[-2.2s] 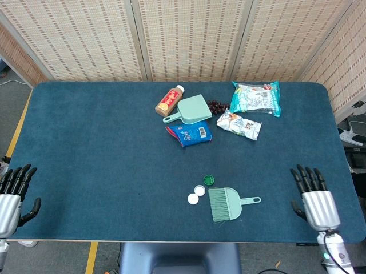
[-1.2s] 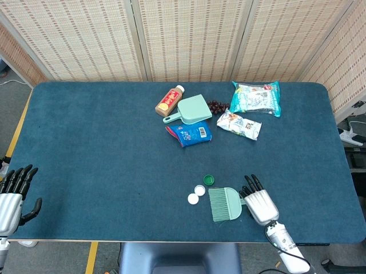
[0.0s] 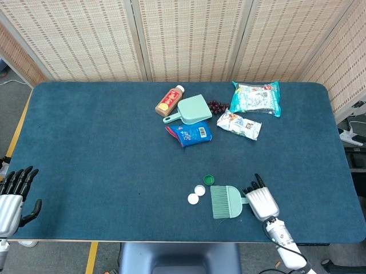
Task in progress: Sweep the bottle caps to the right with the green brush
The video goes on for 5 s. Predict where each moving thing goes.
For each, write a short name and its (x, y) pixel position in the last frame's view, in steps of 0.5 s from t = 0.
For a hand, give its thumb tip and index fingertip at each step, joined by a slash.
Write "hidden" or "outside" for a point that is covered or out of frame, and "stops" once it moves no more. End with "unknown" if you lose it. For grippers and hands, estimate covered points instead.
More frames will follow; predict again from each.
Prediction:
green hand brush: (232, 201) (245, 195) (211, 198) (193, 194) (202, 184) (227, 174) (256, 163) (290, 162) (290, 159) (248, 159) (223, 158)
green bottle cap: (209, 180) (209, 180) (209, 180) hidden hidden hidden (216, 160) (216, 160) (216, 160) hidden hidden
white bottle cap: (200, 190) (200, 190) hidden hidden hidden hidden (241, 171) (259, 170) stops
white bottle cap: (193, 199) (193, 199) (193, 199) hidden hidden hidden (229, 165) (229, 165) (229, 165) hidden hidden
left robot hand: (39, 200)/(38, 170) (38, 200)/(36, 170) (37, 200)/(35, 170) (36, 199)/(33, 168) (36, 199)/(33, 168) (37, 199)/(35, 169) (39, 199)/(38, 169) (42, 200)/(41, 170) (46, 199)/(45, 170) (42, 197)/(41, 167) (35, 193)/(31, 164)
right robot hand: (249, 203)/(244, 191) (264, 195)/(259, 183) (228, 194)/(222, 184) (211, 186)/(208, 177) (222, 180)/(219, 168) (248, 172)/(247, 160) (275, 164)/(277, 152) (312, 163)/(314, 152) (310, 160)/(306, 149) (270, 157)/(266, 145) (244, 156)/(244, 144)

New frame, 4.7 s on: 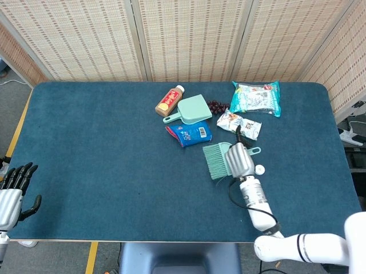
green hand brush: (226, 159) (221, 158) (227, 157) (251, 159) (272, 160) (255, 156) (237, 156) (240, 155) (257, 152) (276, 153) (274, 151)
white bottle cap: hidden hidden hidden (234, 167) (234, 167) (234, 167) hidden hidden hidden (253, 162) (253, 162)
left robot hand: (39, 196)/(37, 166) (31, 192)/(27, 162) (28, 189)/(23, 159) (29, 190)/(25, 160) (33, 190)/(29, 160) (34, 190)/(30, 160) (31, 190)/(26, 161) (29, 191)/(25, 161) (31, 191)/(26, 161) (33, 192)/(29, 162) (36, 192)/(33, 163)
right robot hand: (249, 156)/(249, 144) (240, 156)/(241, 145) (245, 157)/(245, 146) (268, 160)/(269, 148) (289, 162)/(291, 150) (276, 156)/(278, 145) (255, 156)/(254, 144) (256, 154)/(253, 143) (272, 152)/(269, 140) (291, 153)/(289, 141) (294, 152)/(294, 139)

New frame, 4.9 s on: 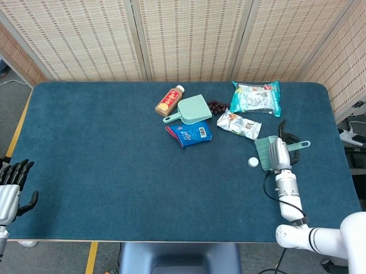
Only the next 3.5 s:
green hand brush: (277, 151) (262, 152) (269, 151) (266, 154) (255, 173) (254, 188) (257, 192) (257, 192)
white bottle cap: (253, 162) hidden hidden hidden (268, 159) stops
right robot hand: (297, 152)/(297, 139) (281, 152)/(281, 140) (285, 151)/(284, 139) (285, 154)/(285, 142) (272, 172)/(269, 161) (266, 187)/(261, 175) (278, 195)/(274, 174) (296, 200)/(292, 167)

